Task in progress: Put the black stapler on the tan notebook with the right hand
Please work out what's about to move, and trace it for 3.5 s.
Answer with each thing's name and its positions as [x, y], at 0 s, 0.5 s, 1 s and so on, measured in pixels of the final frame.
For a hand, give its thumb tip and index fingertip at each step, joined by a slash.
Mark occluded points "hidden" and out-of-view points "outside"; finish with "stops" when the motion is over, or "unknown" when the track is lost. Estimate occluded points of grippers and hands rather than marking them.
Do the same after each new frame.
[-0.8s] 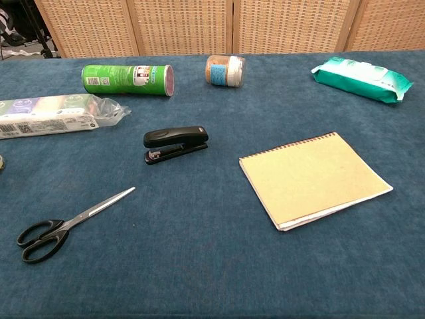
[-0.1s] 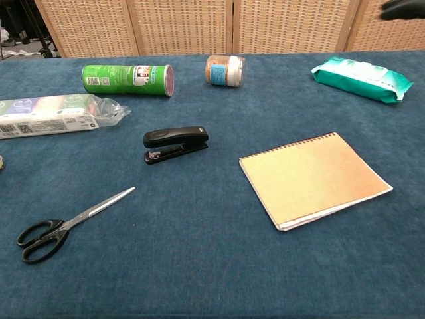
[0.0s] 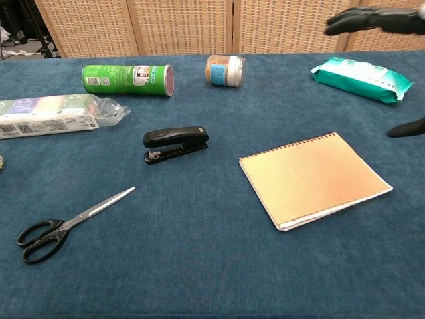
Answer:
black stapler: [176, 144] [176, 144] [176, 144] [176, 140] [236, 129] [283, 133] [302, 157] [305, 171]
five-fingered robot hand: [389, 134]/[326, 32] [292, 147]/[245, 77] [212, 160]/[182, 123] [191, 141]/[184, 128] [254, 128]/[243, 115] [304, 130]/[290, 117] [328, 156]/[301, 123] [337, 173]/[292, 109]

